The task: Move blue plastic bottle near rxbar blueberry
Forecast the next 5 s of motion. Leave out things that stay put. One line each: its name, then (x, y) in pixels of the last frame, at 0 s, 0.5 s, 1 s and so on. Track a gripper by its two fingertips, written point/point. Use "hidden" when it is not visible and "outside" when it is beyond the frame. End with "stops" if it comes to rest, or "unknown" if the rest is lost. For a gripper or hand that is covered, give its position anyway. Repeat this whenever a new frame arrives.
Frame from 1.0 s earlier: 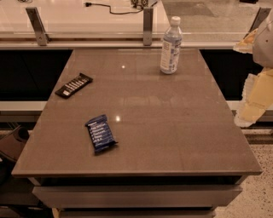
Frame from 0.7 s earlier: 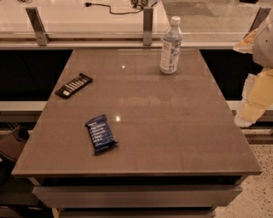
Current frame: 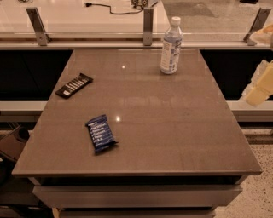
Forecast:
clear plastic water bottle: (171, 48) (171, 48) (171, 48) (171, 48) (171, 48) (171, 48) (171, 48) (171, 48) (171, 48) (169, 47) (164, 48)
robot gripper: (242, 103)/(252, 37) (229, 90)/(253, 32) (215, 78)/(249, 29) (206, 66)/(240, 28) (199, 56)/(230, 25) (192, 49)/(221, 23) (182, 48)/(211, 26) (172, 49)/(199, 28) (162, 51)/(188, 31) (154, 52)/(174, 38) (154, 48)/(164, 40)

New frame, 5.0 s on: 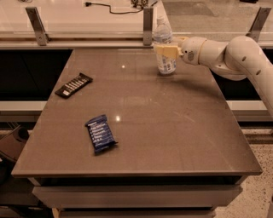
clear plastic water bottle: (164, 48) (164, 48) (163, 48) (164, 43) (167, 43) (169, 48) (166, 61) (161, 76) (154, 91) (150, 100) (146, 106)
robot gripper: (154, 48)/(164, 40) (154, 48)/(163, 40) (154, 48)/(163, 40) (155, 44)/(165, 36) (158, 44)/(168, 36) (161, 49)/(171, 41) (157, 63)/(168, 53) (150, 77)/(162, 66) (143, 93)/(155, 81) (139, 105)/(151, 90) (134, 112)/(148, 96)

